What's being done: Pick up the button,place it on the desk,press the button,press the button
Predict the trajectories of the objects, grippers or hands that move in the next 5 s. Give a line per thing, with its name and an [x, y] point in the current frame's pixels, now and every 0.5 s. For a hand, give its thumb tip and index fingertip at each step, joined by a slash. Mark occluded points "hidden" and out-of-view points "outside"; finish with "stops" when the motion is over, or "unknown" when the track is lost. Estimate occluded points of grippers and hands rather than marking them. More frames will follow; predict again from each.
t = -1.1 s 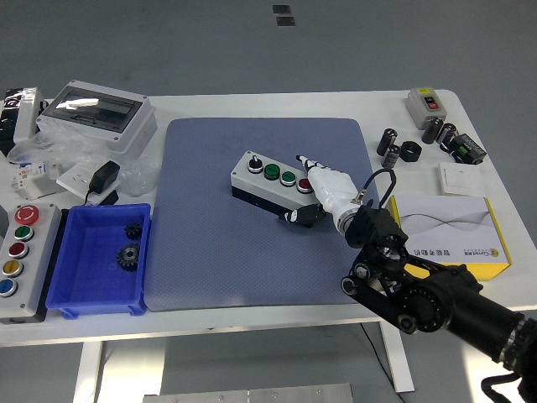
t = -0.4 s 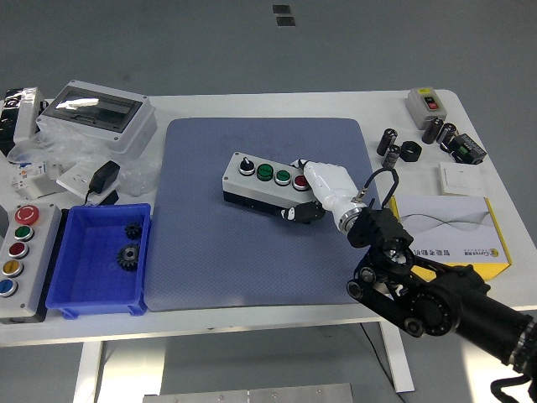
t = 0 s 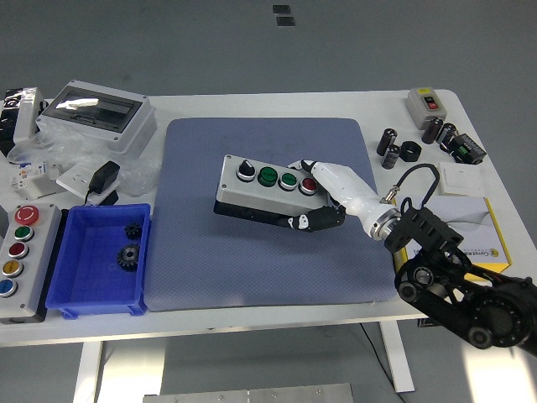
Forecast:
grey four-button control box: [274, 192] [279, 223] [279, 227] [280, 225] [280, 222] [285, 218] [289, 215] stops
white and black robot hand: [280, 222]/[288, 166] [289, 248]/[289, 195] [290, 251]/[288, 200] [294, 247]/[285, 195] [292, 244]/[283, 191] [297, 238]/[286, 190] [305, 236]/[291, 189] [304, 233]/[289, 184] [324, 225]/[309, 174] [332, 225]/[314, 185] [331, 220]/[312, 196]

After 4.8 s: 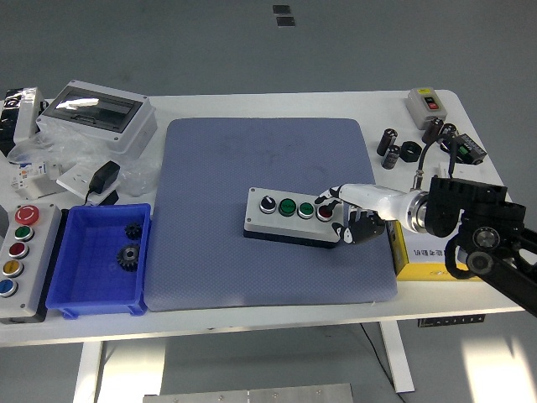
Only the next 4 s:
white and black robot hand: [333, 226]/[315, 201] [329, 212]/[306, 189] [310, 154]/[290, 131] [372, 111]/[361, 93] [453, 85]/[451, 99] [510, 65]/[495, 97] [493, 68]/[474, 91] [486, 74]/[467, 81] [464, 86]/[452, 85]

